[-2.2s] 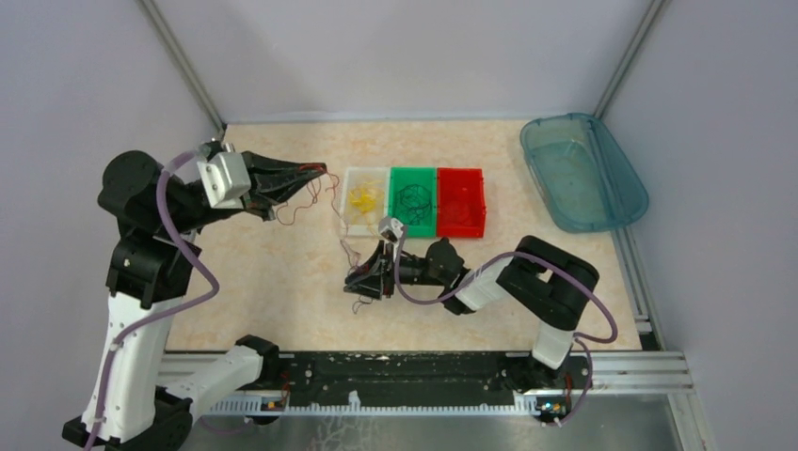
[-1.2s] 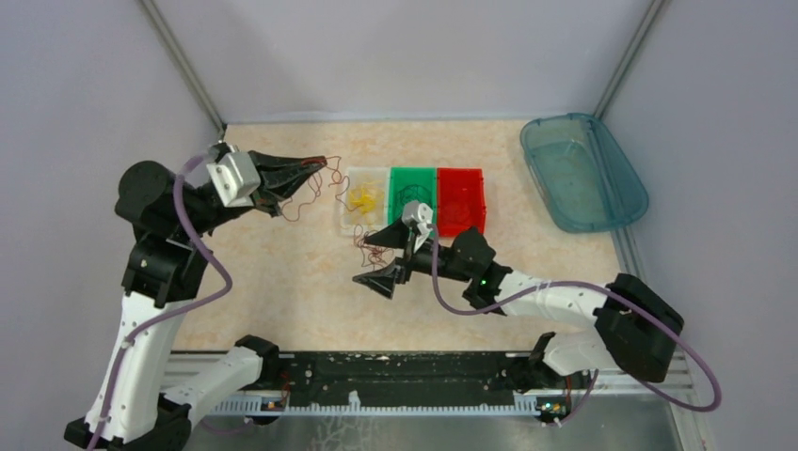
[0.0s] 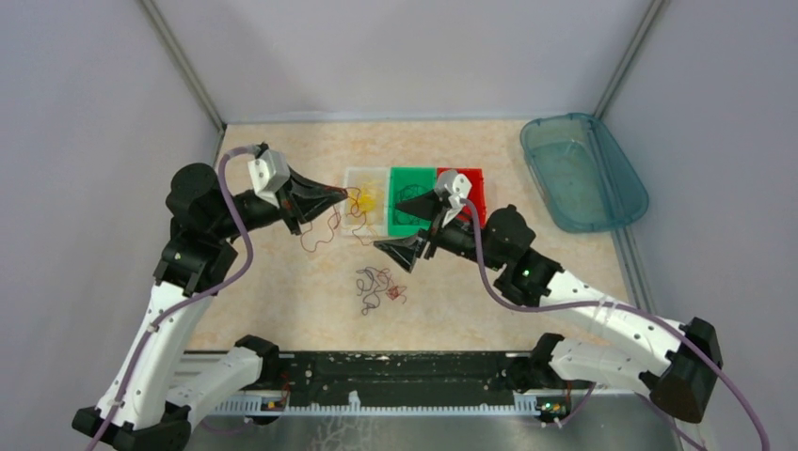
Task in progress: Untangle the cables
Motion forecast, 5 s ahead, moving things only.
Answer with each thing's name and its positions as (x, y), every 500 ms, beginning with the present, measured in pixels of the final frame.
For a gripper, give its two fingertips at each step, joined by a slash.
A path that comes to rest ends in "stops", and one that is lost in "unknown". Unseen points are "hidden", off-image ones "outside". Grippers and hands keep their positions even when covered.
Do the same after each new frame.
long red cable: (337, 221) (337, 230) (369, 210) (414, 187) (445, 198) (461, 201) stops
robot's left gripper: (347, 193)/(347, 193) (352, 203)/(352, 203) (340, 178)/(355, 217) (325, 169)/(347, 208) (319, 172)/(343, 210) (316, 174)/(340, 212) (314, 172)/(338, 211) (314, 171)/(339, 208) (305, 175)/(332, 204) (302, 226)/(322, 254) (298, 217)/(320, 243)
robot's right gripper: (374, 240)/(395, 205) (335, 251)/(344, 212) (331, 223)/(331, 223) (416, 178)/(416, 178) (464, 189)/(464, 189) (464, 181)/(465, 181) (444, 180)/(478, 173) (446, 155)/(484, 153) (397, 203)/(415, 194) (369, 278)/(385, 260) (361, 279)/(369, 266)

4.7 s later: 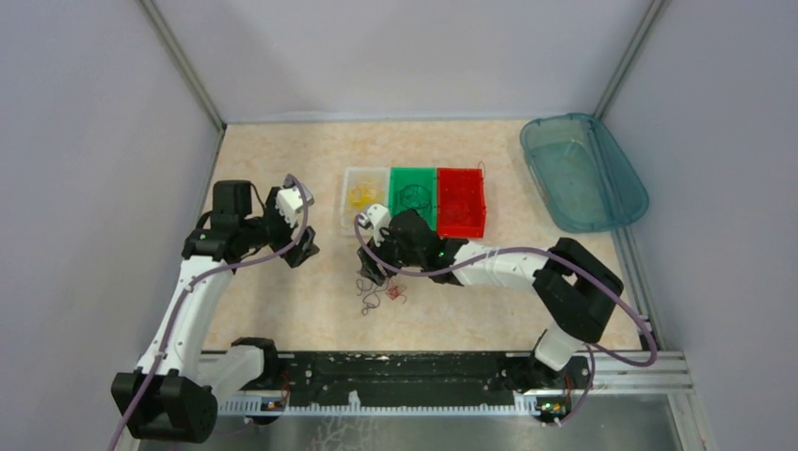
red cable with knotted end: (393, 289) (393, 289) (379, 283) (364, 289) (351, 293) (342, 279) (336, 262) (334, 256) (342, 260) (357, 268) (357, 260)
dark purple cable: (372, 288) (372, 288) (354, 271) (342, 275) (335, 282) (328, 267) (325, 251) (325, 246) (319, 229) (306, 186) (270, 126)
robot's left gripper: (297, 222)/(318, 249) (299, 215)/(321, 241) (307, 220)/(326, 249) (322, 233)/(332, 263) (331, 246)/(335, 265) (331, 255)/(331, 255) (329, 234)/(329, 234) (324, 225)/(324, 225) (319, 211)/(319, 211) (284, 134)/(284, 134) (230, 47)/(230, 47)
robot's right gripper: (361, 273)/(374, 255) (364, 282)/(370, 272) (356, 260)/(356, 260) (340, 249)/(340, 249) (335, 254)/(335, 254) (332, 258)/(338, 240) (350, 280)/(355, 248) (337, 278)/(341, 251) (341, 262)/(341, 260) (363, 286)/(363, 285) (376, 293)/(376, 292)

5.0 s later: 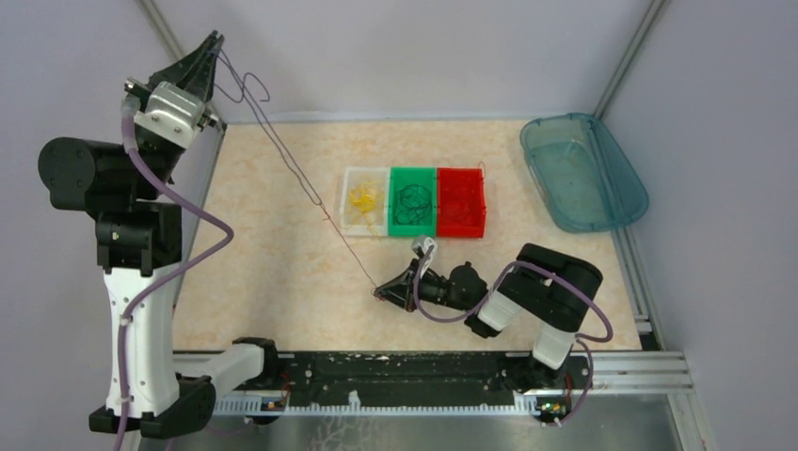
red cable with knotted end: (357, 259) (337, 241) (335, 268) (343, 306) (340, 294) (340, 298) (355, 312) (368, 296) (376, 295) (387, 280) (380, 274)
dark purple cable: (266, 121) (293, 167) (309, 210) (313, 234) (309, 232) (307, 227) (304, 213) (290, 175) (322, 216) (368, 269) (369, 286)
robot's left gripper: (214, 31)/(214, 31) (209, 19)/(209, 19) (312, 170)/(312, 170) (309, 188)/(309, 188) (307, 187)/(307, 187) (306, 186)/(306, 186) (294, 174)/(294, 174) (234, 95)/(234, 95) (296, 161)/(311, 189) (306, 211)/(320, 254) (323, 220)/(329, 247)
robot's right gripper: (375, 291)/(376, 290) (382, 296)/(384, 291) (363, 264)/(373, 229) (348, 279)/(352, 250) (336, 288)/(335, 264) (317, 273)/(317, 256) (331, 275)/(331, 275) (355, 251)/(355, 251) (359, 257)/(360, 257) (375, 237)/(375, 237) (376, 241)/(376, 241)

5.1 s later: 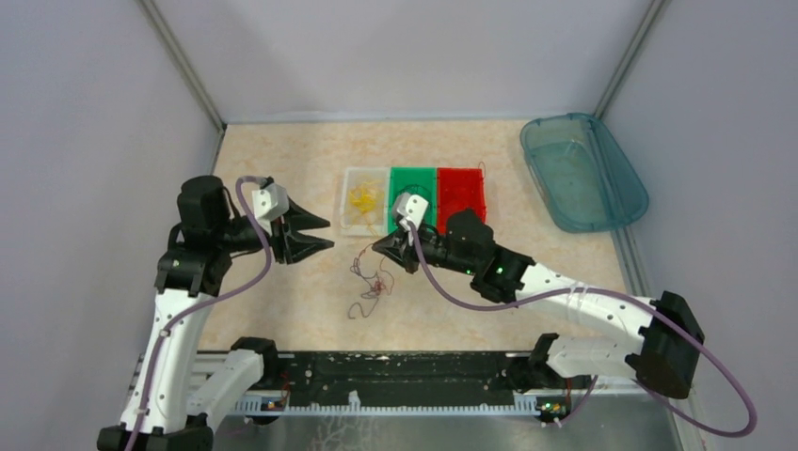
red cable with knotted end: (377, 274) (373, 290) (370, 289) (373, 283) (371, 285) (365, 291) (379, 286) (378, 284) (384, 293) (382, 289) (385, 278)
dark purple cable: (365, 288) (363, 305) (359, 304) (366, 301) (367, 303) (367, 299) (354, 304) (374, 292) (374, 299) (369, 288) (364, 282)
robot's left gripper: (330, 225)/(334, 243) (356, 254)/(357, 264) (355, 256)/(355, 257) (350, 266)/(350, 266) (352, 265)/(352, 278) (354, 262)/(356, 274) (348, 267)/(348, 267) (346, 264)/(350, 283) (361, 267)/(365, 284) (363, 266)/(363, 267) (352, 260)/(352, 260)
robot's right gripper: (372, 245)/(372, 245) (356, 256)/(356, 256) (358, 256)/(358, 255) (362, 253)/(362, 253) (361, 253)/(361, 253) (356, 252)/(356, 251) (364, 253)/(364, 253) (370, 249)/(370, 249) (367, 250)/(367, 250) (368, 249)/(368, 249) (378, 240)/(378, 240)

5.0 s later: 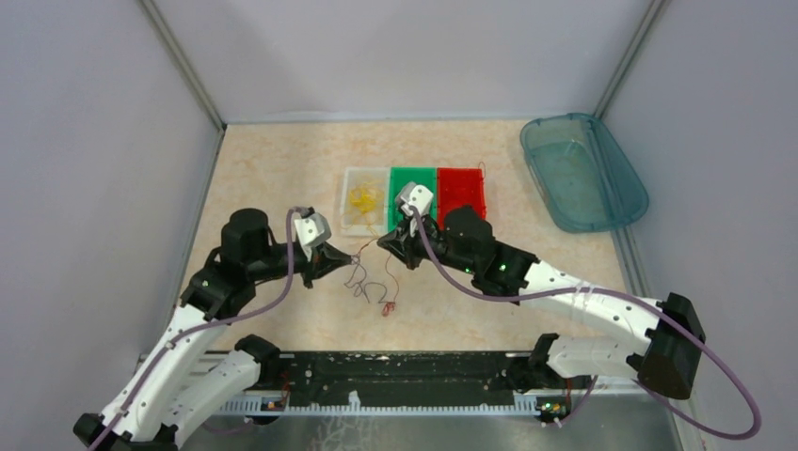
red cable with knotted end: (385, 278) (401, 283) (407, 292) (413, 288) (426, 258) (462, 172) (465, 180) (464, 196) (462, 207) stops
dark purple cable: (364, 282) (359, 226) (309, 188) (200, 141) (262, 125) (352, 193) (333, 202) (349, 209) (349, 208) (352, 206) (365, 185)
robot's left gripper: (352, 260)/(352, 260) (320, 201)/(320, 201) (241, 124)/(241, 124) (117, 58)/(117, 58) (253, 99)/(253, 99) (313, 153)/(313, 153) (319, 165)/(319, 165) (322, 164)/(322, 164) (320, 160)/(320, 160) (328, 158)/(328, 158) (362, 138)/(362, 138)
robot's right gripper: (379, 240)/(379, 240) (392, 249)/(393, 248) (401, 251)/(401, 251) (414, 257)/(414, 257) (434, 211)/(434, 210) (469, 128)/(470, 128) (477, 131)/(477, 131) (476, 169)/(476, 169) (459, 201)/(460, 201) (450, 174)/(470, 171) (459, 173)/(481, 170)

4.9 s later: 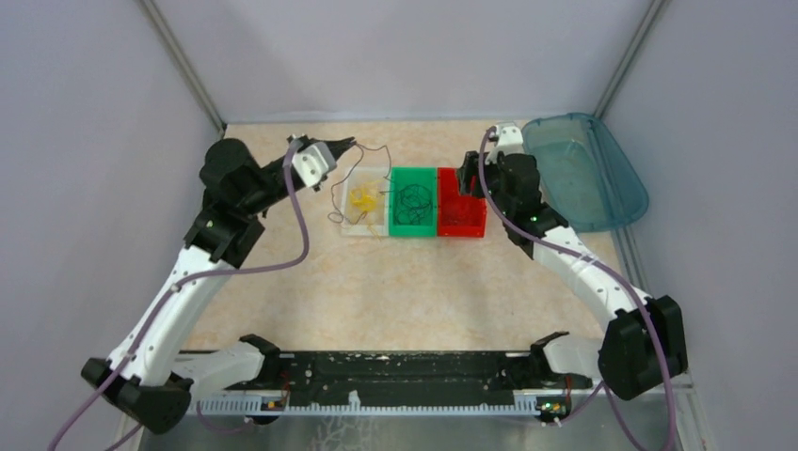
dark purple cable: (362, 186) (388, 181) (403, 183) (409, 193) (415, 202) stops
robot's left gripper: (355, 141)/(355, 141) (386, 126)/(386, 126) (411, 134)/(411, 134) (414, 146)/(414, 146) (416, 172)/(416, 172) (412, 196)/(413, 200) (411, 156)/(422, 187) (337, 105)/(360, 131) (301, 218)/(327, 228) (293, 214)/(321, 223) (283, 212)/(314, 219)
robot's right gripper: (457, 171)/(479, 168) (471, 172)/(492, 171) (477, 172)/(495, 172) (481, 170)/(497, 171) (482, 172)/(496, 173) (482, 169)/(496, 171) (482, 168)/(498, 170) (483, 166)/(520, 172) (535, 213)/(571, 227) (538, 213)/(573, 227) (526, 216)/(562, 225)

